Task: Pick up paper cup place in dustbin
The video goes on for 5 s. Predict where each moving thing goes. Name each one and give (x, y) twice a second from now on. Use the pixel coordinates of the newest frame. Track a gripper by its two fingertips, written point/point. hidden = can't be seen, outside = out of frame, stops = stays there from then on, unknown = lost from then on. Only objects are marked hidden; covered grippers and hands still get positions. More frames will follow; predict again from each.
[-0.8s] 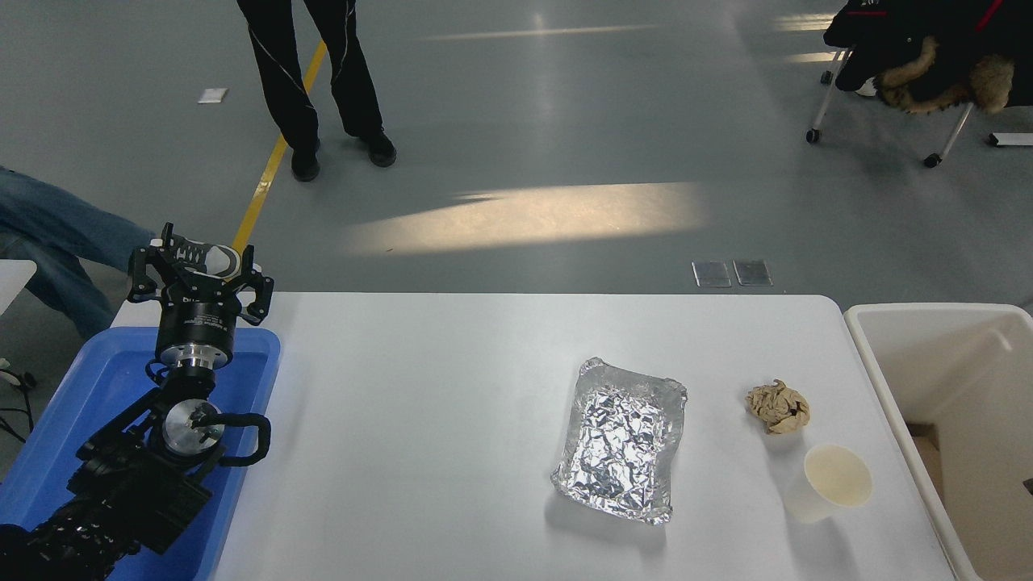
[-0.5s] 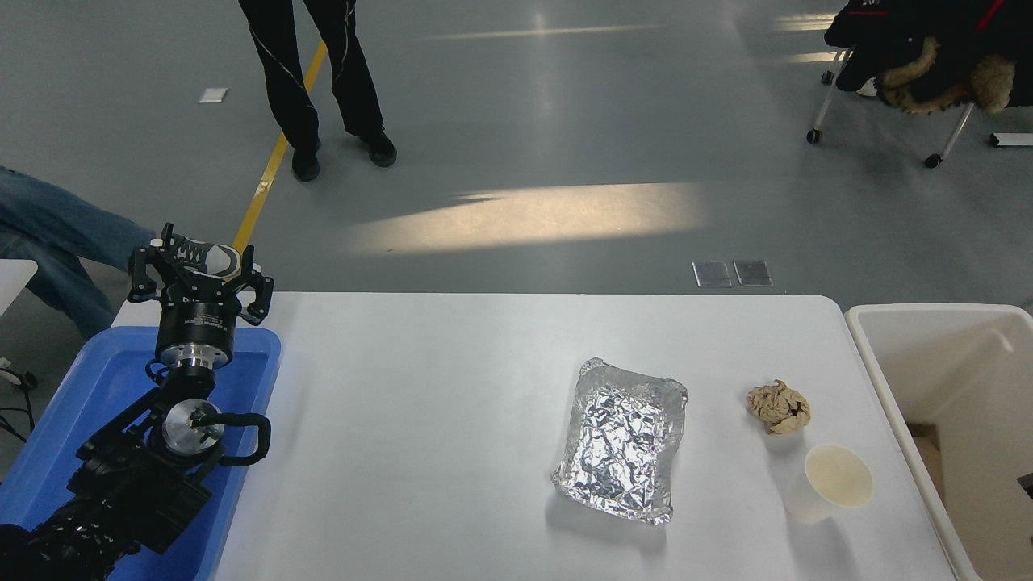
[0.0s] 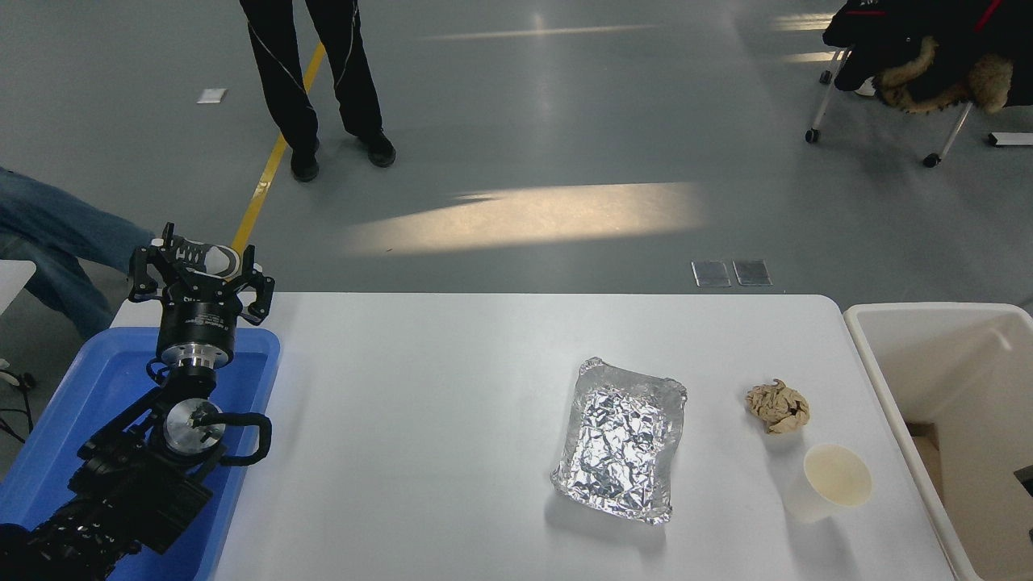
white paper cup: (828, 484) (828, 484) (828, 484) (828, 484) (828, 484) (828, 484) (828, 484) (828, 484) (828, 484) (834, 480) (845, 424)
robot's right gripper: outside outside outside (869, 368)/(973, 395) (835, 194)/(953, 214) (876, 262)/(975, 293) (880, 412)/(964, 446) (871, 480)/(948, 519) (851, 482)/(917, 519) (862, 520)/(862, 520) (872, 458)/(872, 458)

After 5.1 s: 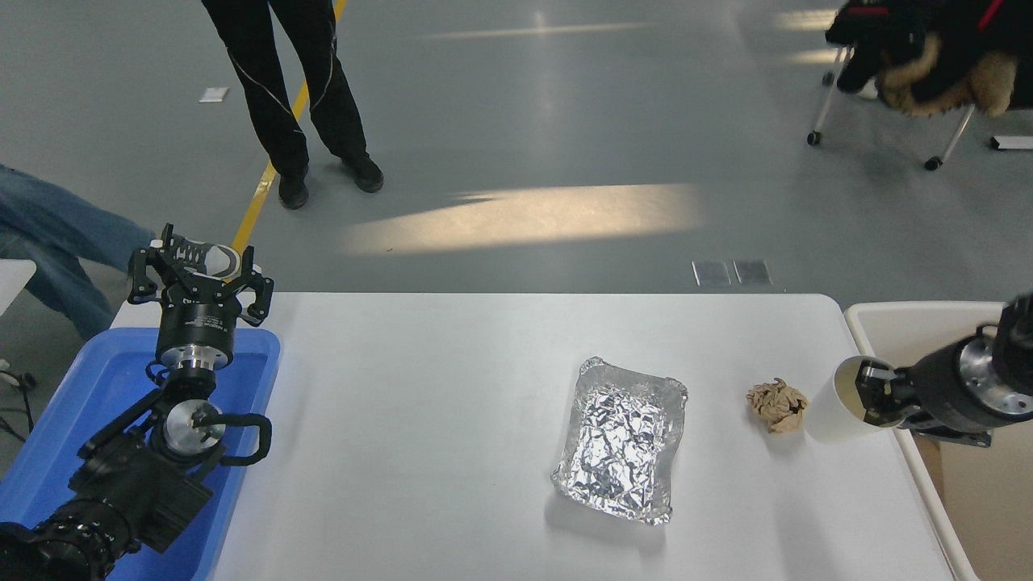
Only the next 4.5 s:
white paper cup: (846, 399) (833, 223) (859, 243) (932, 343) (983, 240) (1005, 483) hidden hidden hidden hidden
robot's right gripper: (874, 420)/(874, 420) (862, 251)/(862, 251) (886, 271)/(886, 271) (961, 368)/(961, 368) (996, 289)/(996, 289) outside (1000, 482)/outside (989, 423)/outside (859, 333)/(936, 373) (759, 265)/(856, 287)

